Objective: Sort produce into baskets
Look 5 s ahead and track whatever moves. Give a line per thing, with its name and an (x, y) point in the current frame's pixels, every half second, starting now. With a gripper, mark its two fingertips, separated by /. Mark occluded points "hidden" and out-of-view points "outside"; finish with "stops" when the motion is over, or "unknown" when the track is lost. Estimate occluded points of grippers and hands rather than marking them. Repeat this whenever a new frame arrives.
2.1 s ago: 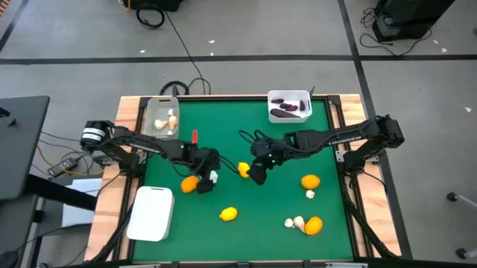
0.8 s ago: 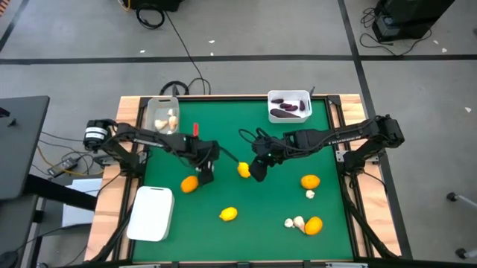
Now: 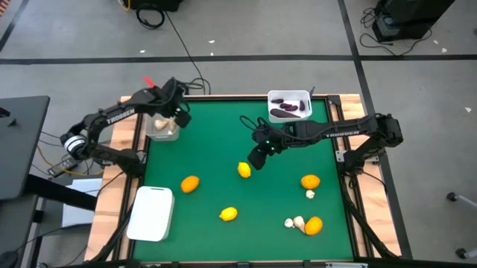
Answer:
small garlic bulb: (310, 194) (310, 194) (310, 194) (310, 194) hidden (281, 177) (275, 170) hidden hidden hidden hidden
robot's left gripper: (173, 111)/(182, 117) (157, 109)/(172, 116) (185, 111)/(196, 121) (215, 126)/(221, 141) (222, 144)/(224, 161) (222, 149)/(223, 166) (221, 145)/(224, 162) (219, 145)/(223, 162) (221, 140)/(227, 156) (224, 142)/(231, 157) (226, 141)/(231, 158)
robot's right gripper: (249, 156)/(256, 149) (252, 147)/(258, 140) (281, 170)/(288, 162) (295, 194)/(306, 189) (304, 197)/(316, 194) (302, 198)/(313, 196) (276, 188)/(285, 184) (272, 166)/(281, 161) (274, 173)/(281, 167) (275, 174)/(280, 170) (259, 172)/(260, 171)

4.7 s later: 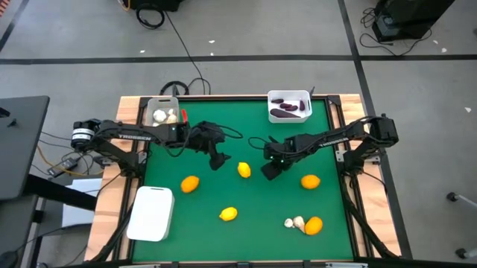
small garlic bulb: hidden hidden (233, 152) (228, 143) (224, 136) hidden hidden hidden hidden (162, 133) (162, 134)
robot's left gripper: (224, 142)/(231, 157) (230, 144)/(231, 163) (235, 146)/(234, 162) (235, 151)/(235, 158) (212, 126)/(215, 131) (163, 111)/(168, 113) (158, 118)/(169, 122) (189, 122)/(197, 129) (218, 153)/(219, 165) (220, 160)/(219, 172) (222, 163)/(221, 175)
robot's right gripper: (273, 172)/(277, 170) (241, 165)/(241, 164) (235, 158)/(236, 157) (234, 157)/(235, 157) (237, 156)/(242, 156) (241, 161)/(247, 160) (242, 167)/(247, 166) (260, 198)/(265, 195) (295, 222)/(302, 215) (296, 226)/(303, 218) (299, 221)/(302, 219)

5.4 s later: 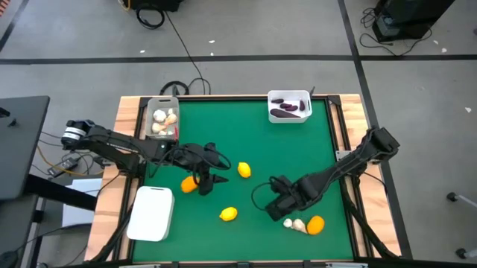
large pinkish garlic bulb: (299, 225) (299, 225) hidden hidden (285, 209) (253, 184) (233, 177) (228, 169) (224, 163) hidden hidden
small white garlic bulb: (288, 223) hidden hidden hidden hidden (277, 220) stops
robot's left gripper: (228, 169)/(228, 180) (230, 171)/(229, 183) (227, 172)/(225, 186) (226, 173)/(225, 186) (229, 172)/(228, 186) (233, 170)/(231, 187) (231, 170)/(230, 186) (230, 173)/(230, 181) (219, 154)/(221, 159) (176, 121)/(181, 124) (161, 123)/(171, 125)
robot's right gripper: (282, 204)/(283, 203) (294, 223)/(299, 215) (297, 229)/(304, 218) (297, 229)/(303, 221) (284, 215)/(288, 212) (248, 181)/(250, 176) (233, 180)/(233, 176) (231, 181)/(232, 175) (244, 174)/(248, 166) (248, 166)/(253, 158) (247, 162)/(251, 154)

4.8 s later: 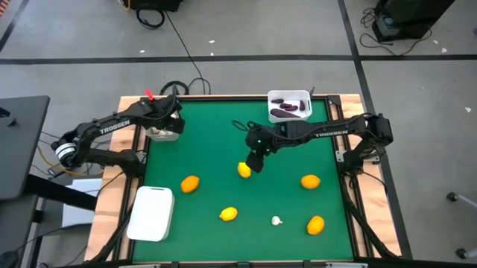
robot's left gripper: (163, 123)/(169, 124) (161, 122)/(173, 125) (213, 129)/(217, 137) (230, 160)/(229, 172) (230, 177)/(227, 189) (233, 181)/(230, 193) (243, 192)/(240, 201) (244, 190)/(242, 199) (246, 186)/(245, 195) (247, 186)/(246, 193) (246, 181)/(246, 184)
robot's right gripper: (247, 159)/(251, 151) (251, 175)/(254, 167) (273, 214)/(274, 203) (275, 227)/(276, 214) (275, 227)/(276, 215) (270, 222)/(272, 216) (249, 201)/(251, 194) (244, 194)/(245, 186) (243, 193)/(244, 185) (237, 190)/(239, 182) (237, 192)/(241, 182)

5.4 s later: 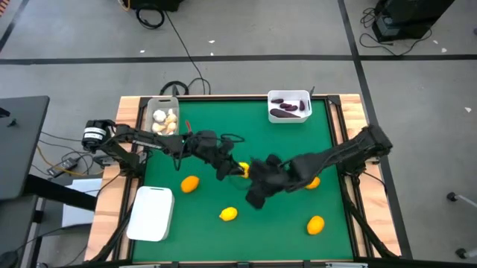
robot's left gripper: (244, 170)/(244, 173) (233, 143)/(234, 146) (183, 119)/(187, 121) (156, 115)/(162, 116) (156, 114)/(168, 116) (190, 122)/(197, 129) (198, 148)/(204, 157) (192, 166)/(195, 176) (191, 179)/(194, 189) (200, 178)/(204, 188) (203, 175)/(207, 185)
robot's right gripper: (246, 190)/(253, 177) (262, 181)/(269, 169) (252, 172)/(258, 161) (236, 152)/(239, 143) (238, 143)/(242, 134) (234, 137)/(241, 129) (231, 148)/(238, 141) (230, 164)/(238, 156) (234, 182)/(241, 173) (241, 171)/(251, 164) (240, 171)/(252, 164)

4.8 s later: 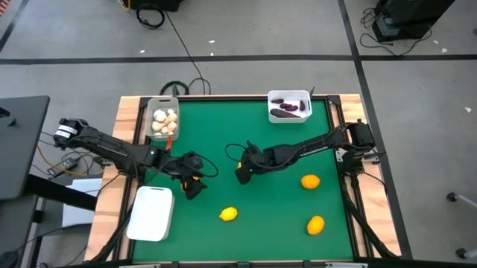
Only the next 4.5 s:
yellow lemon: (244, 170) (234, 179) (224, 188) (209, 193) (187, 192) (165, 191) (151, 203) (149, 213) (156, 215) hidden
robot's left gripper: (204, 177)/(207, 187) (204, 174)/(207, 185) (216, 180)/(214, 193) (219, 186)/(214, 200) (218, 187)/(215, 196) (170, 181)/(170, 190) (150, 195)/(150, 204) (146, 194)/(149, 210) (153, 193)/(158, 207) (168, 180)/(171, 195)
robot's right gripper: (241, 173)/(254, 165) (242, 174)/(249, 169) (220, 195)/(222, 189) (218, 198)/(218, 193) (217, 198)/(217, 192) (220, 186)/(225, 176) (214, 191)/(218, 180) (196, 192)/(194, 173) (193, 191)/(192, 175) (190, 186)/(189, 178)

